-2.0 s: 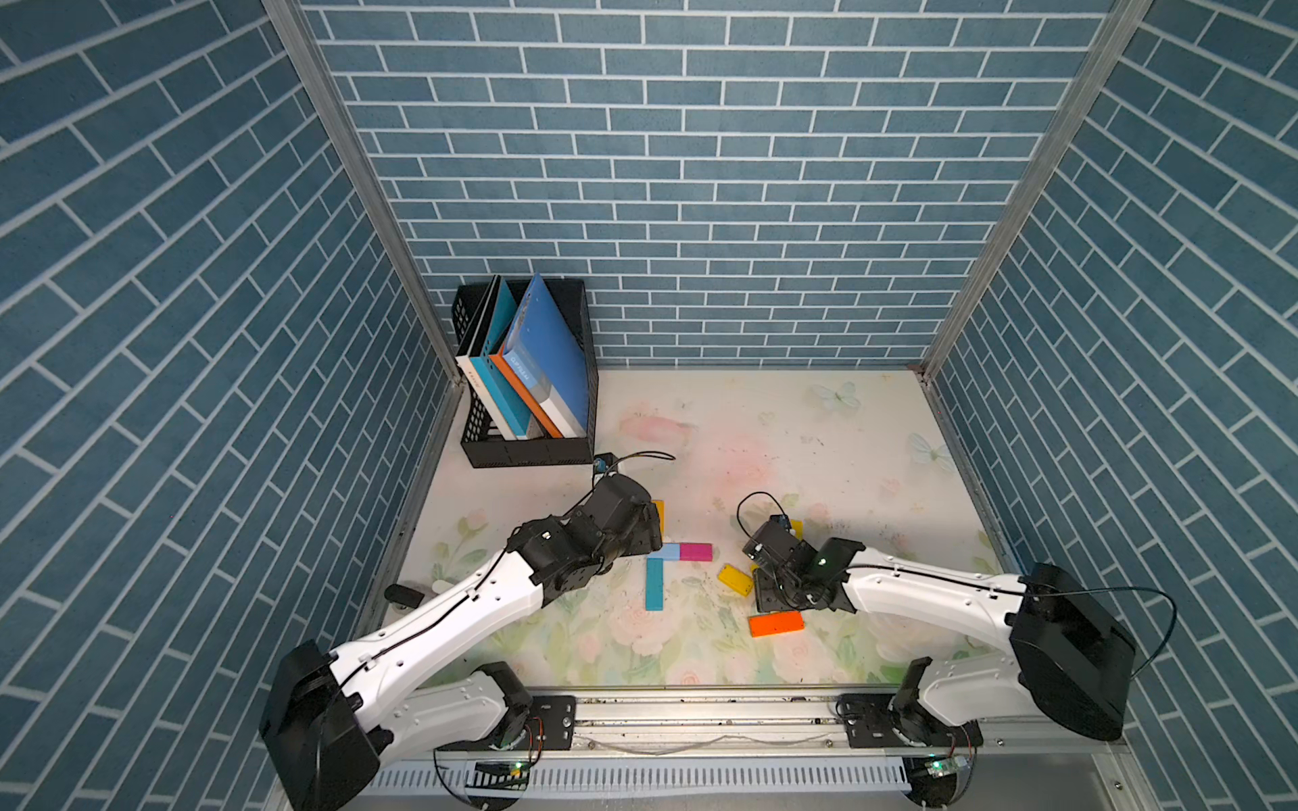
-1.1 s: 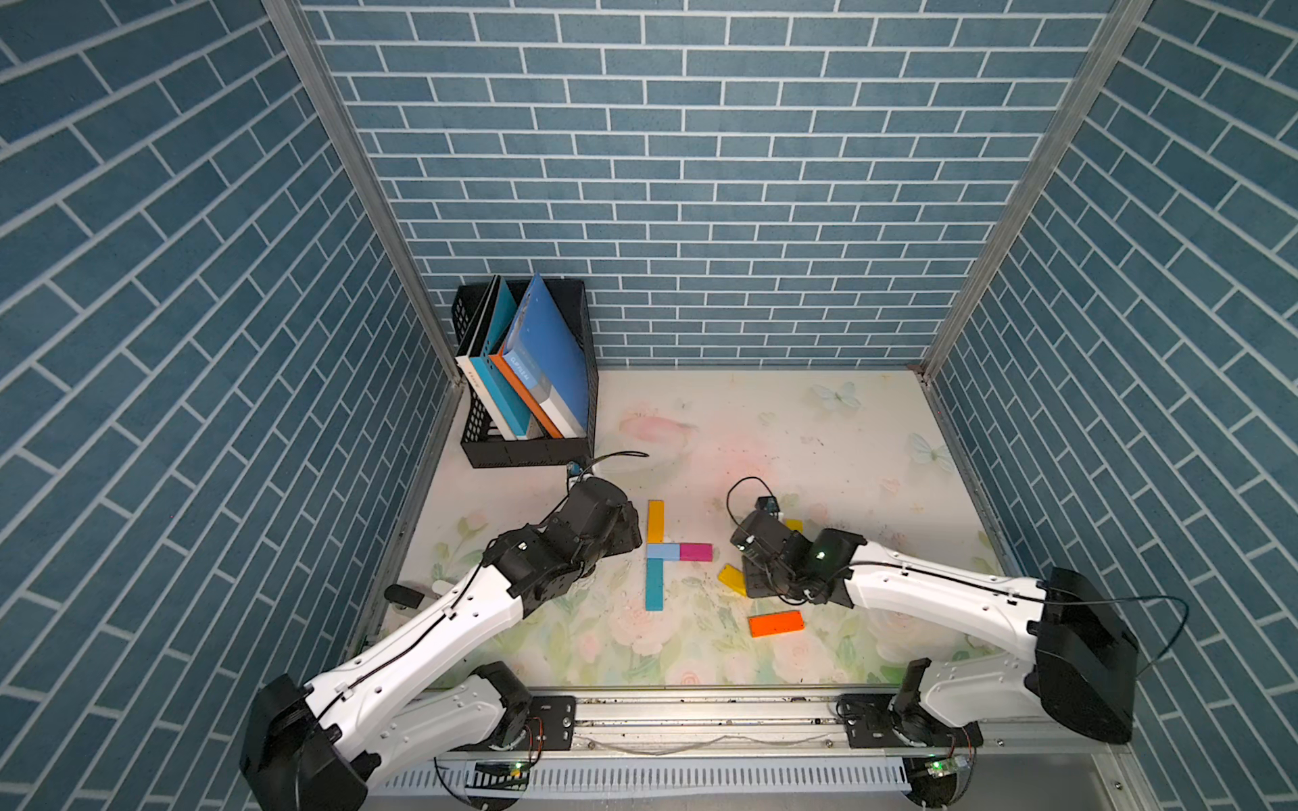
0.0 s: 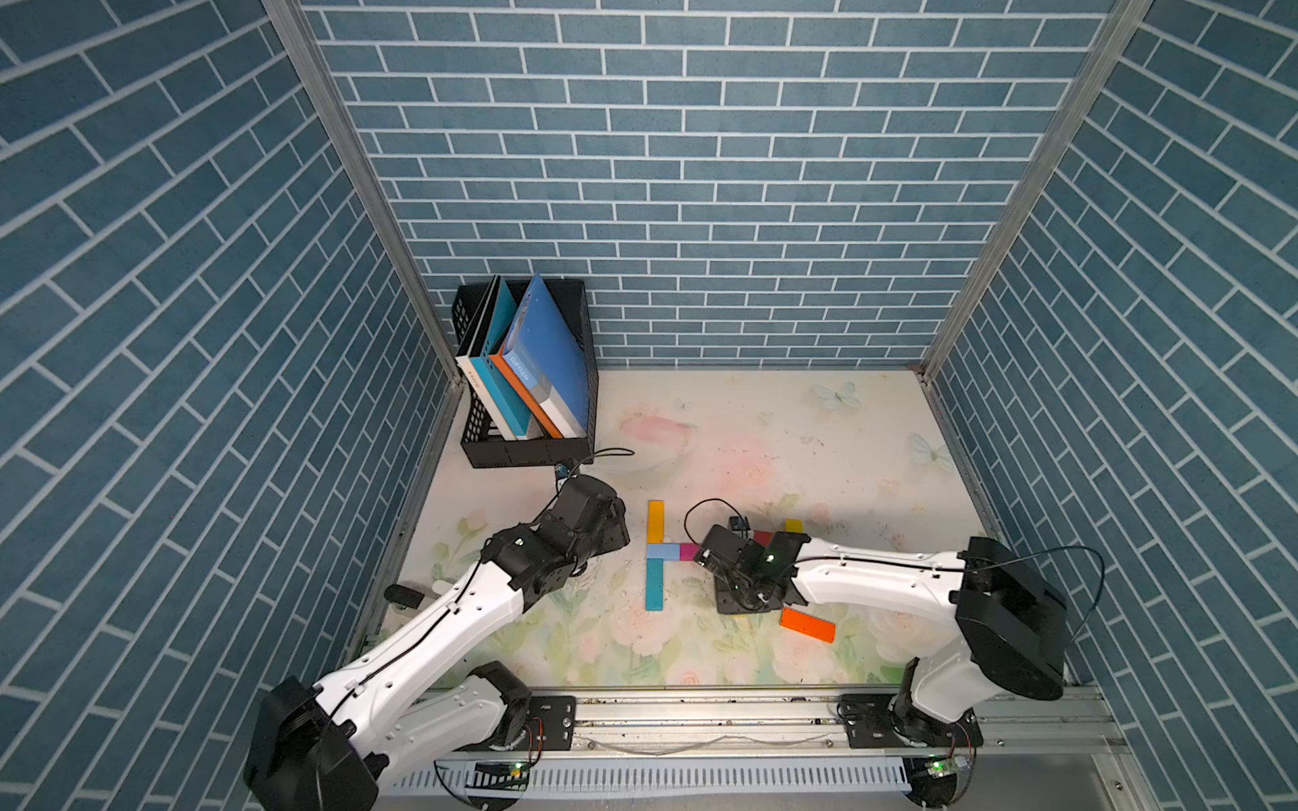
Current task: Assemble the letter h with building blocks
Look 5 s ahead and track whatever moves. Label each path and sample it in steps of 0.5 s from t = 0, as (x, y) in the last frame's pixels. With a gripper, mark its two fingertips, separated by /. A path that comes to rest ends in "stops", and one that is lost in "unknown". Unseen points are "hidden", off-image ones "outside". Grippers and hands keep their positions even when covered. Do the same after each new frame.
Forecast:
robot's left gripper: (590, 526)/(623, 516) (586, 537)/(617, 527) (586, 539)/(618, 530) (584, 544)/(616, 535) (585, 547)/(616, 538) (586, 550)/(617, 542) (586, 550)/(617, 542) (585, 550)/(617, 542) (585, 550)/(617, 542) (584, 528)/(618, 519) (591, 521)/(624, 513)
robot's right gripper: (726, 598)/(741, 596) (699, 600)/(721, 598) (702, 592)/(716, 591) (699, 589)/(713, 588) (697, 586)/(711, 585) (696, 585)/(715, 585) (692, 582)/(710, 581) (696, 583)/(712, 582) (692, 582)/(716, 581) (699, 539)/(734, 541) (740, 531)/(756, 534)

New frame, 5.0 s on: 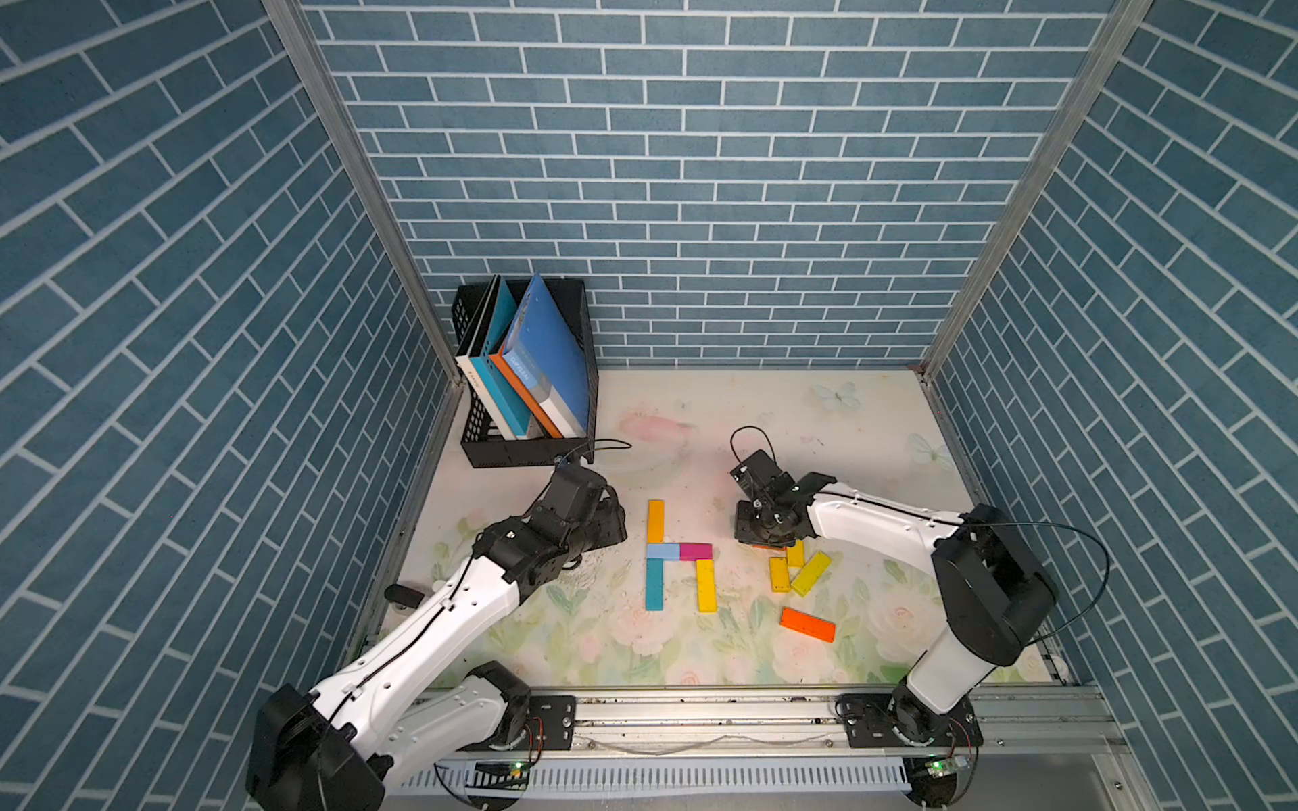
long yellow block: (795, 543) (795, 543) (795, 543) (795, 548) (796, 547) (795, 527) (776, 517) (759, 508) (750, 506) stops
short red block: (769, 539) (769, 539) (769, 539) (767, 539) (763, 539) (766, 540) (783, 543) (797, 545) stops
robot's right gripper: (740, 531)/(756, 534) (769, 536)/(785, 540) (785, 533)/(811, 537) (793, 532)/(816, 535) (789, 546)/(810, 548) (769, 516)/(783, 516) (738, 528)/(752, 528) (743, 504)/(757, 504) (735, 511)/(748, 511) (727, 503)/(758, 503) (772, 538)/(819, 541)

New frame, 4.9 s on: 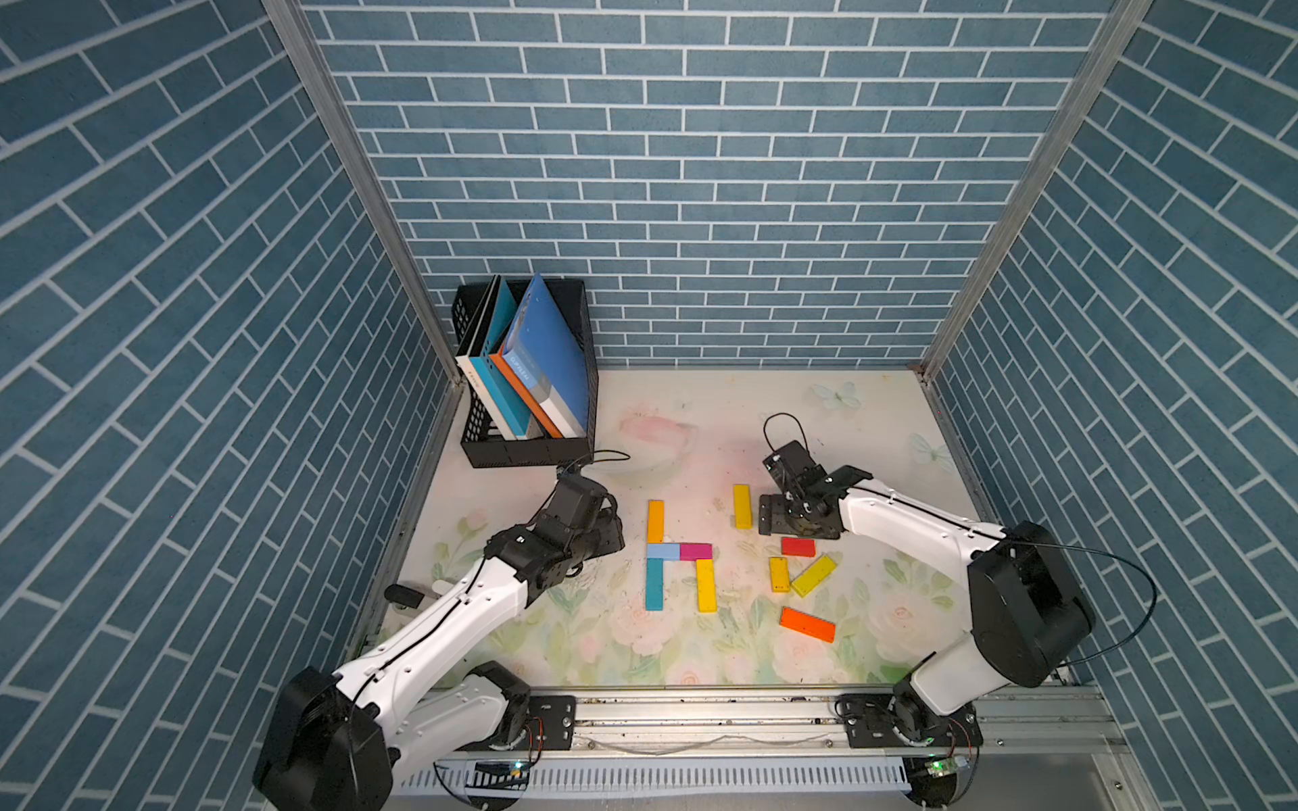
robot's right gripper: (765, 522)/(811, 524) (778, 546)/(813, 548) (761, 551)/(790, 550) (733, 546)/(769, 547) (739, 544)/(769, 545) (740, 541)/(770, 542) (738, 538)/(767, 539) (737, 538)/(768, 539) (739, 537)/(768, 537) (737, 536)/(770, 537) (729, 527)/(776, 529)

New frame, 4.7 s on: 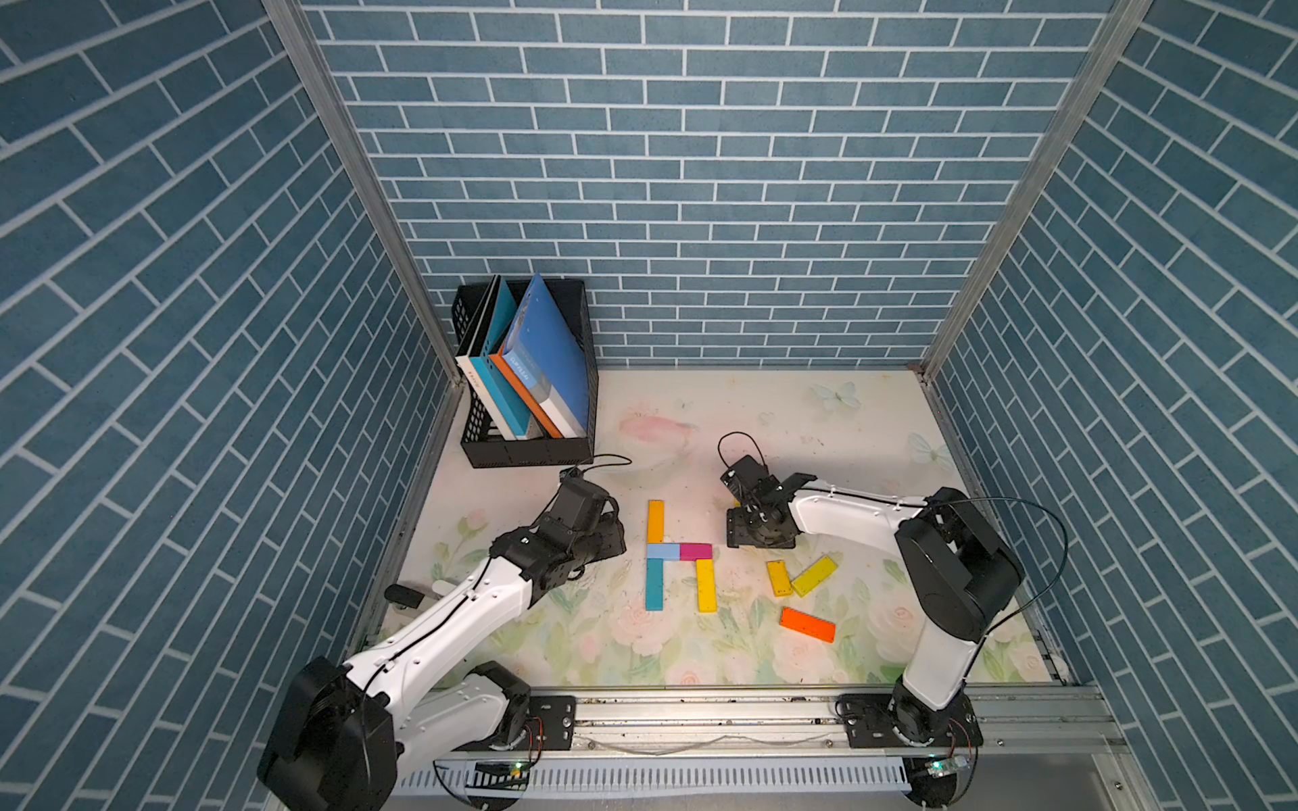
robot's right gripper: (734, 535)/(770, 536) (735, 516)/(782, 519) (742, 541)/(789, 542) (737, 535)/(777, 536) (735, 532)/(770, 533) (735, 530)/(767, 531) (735, 529)/(765, 530) (729, 527)/(769, 529) (750, 566)/(789, 566) (759, 579)/(777, 579) (793, 539)/(807, 541)

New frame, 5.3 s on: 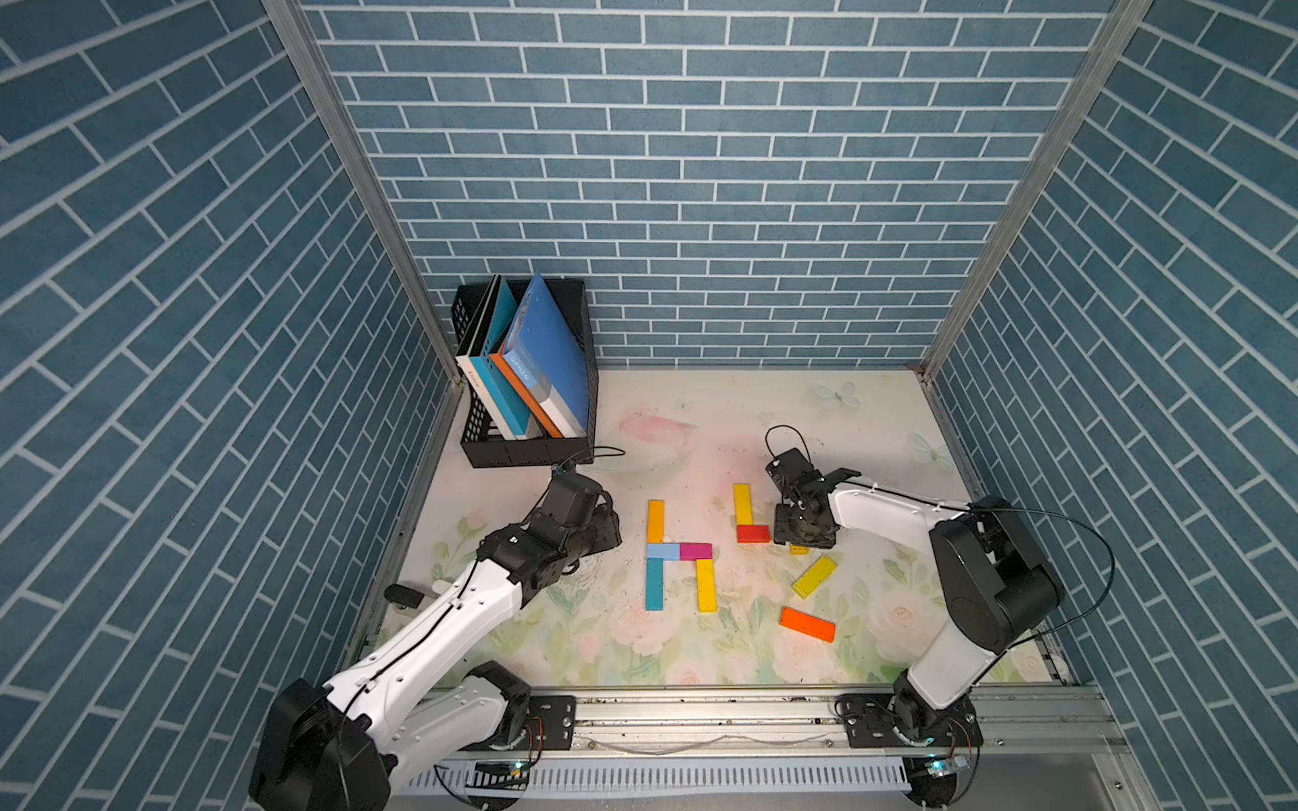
robot's right gripper: (781, 536)/(809, 539) (819, 555)/(853, 561) (788, 514)/(828, 530) (792, 526)/(819, 542) (796, 535)/(826, 546) (785, 523)/(814, 526) (777, 531)/(812, 530) (783, 511)/(825, 519) (776, 518)/(814, 529) (766, 517)/(803, 530) (765, 516)/(801, 530)

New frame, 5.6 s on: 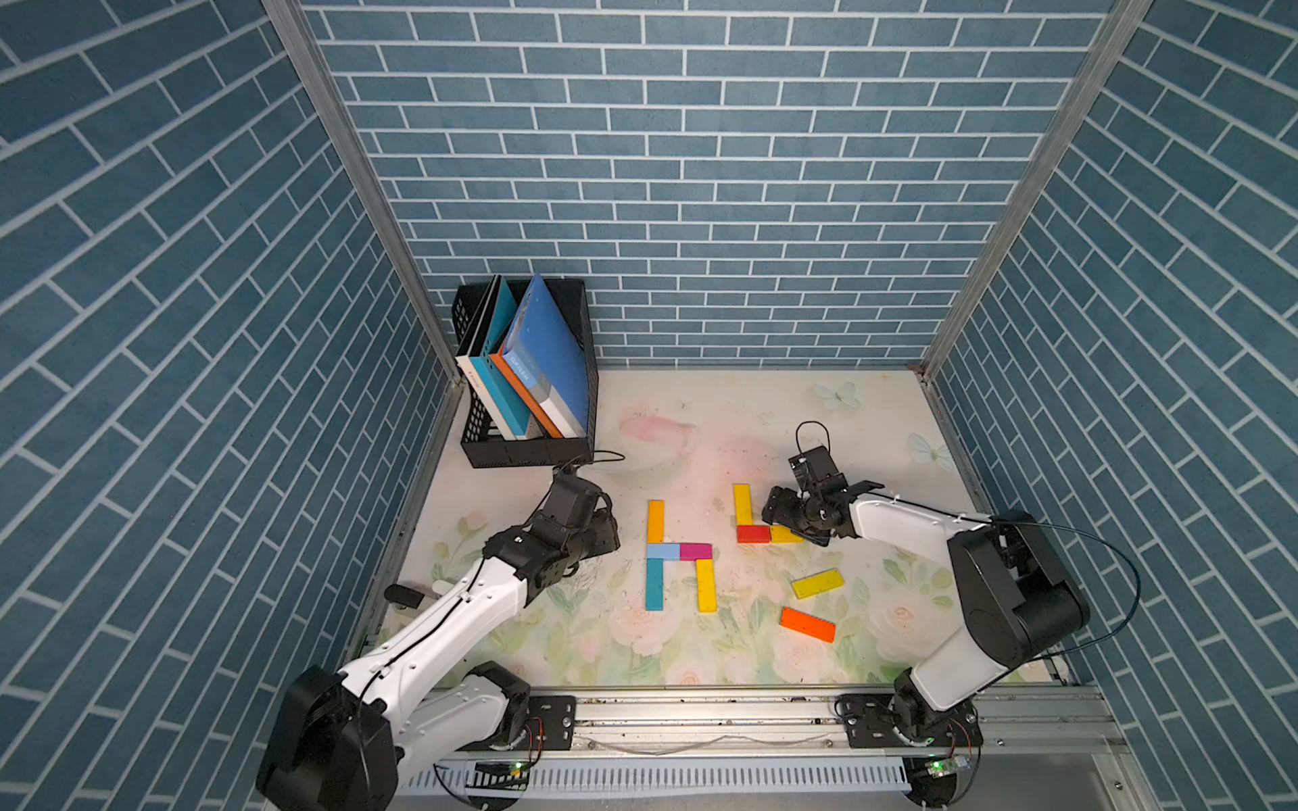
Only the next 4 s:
long lemon-yellow block: (817, 584) (817, 584) (817, 584) (817, 584) (818, 586) (819, 590) (826, 596) (789, 576) (767, 582)
robot's right gripper: (763, 512)/(798, 528) (763, 512)/(797, 528) (763, 512)/(797, 528) (770, 486)/(807, 500) (810, 564)/(847, 585) (806, 573)/(836, 594) (823, 583)/(837, 591) (750, 558)/(765, 558) (737, 576)/(765, 576)

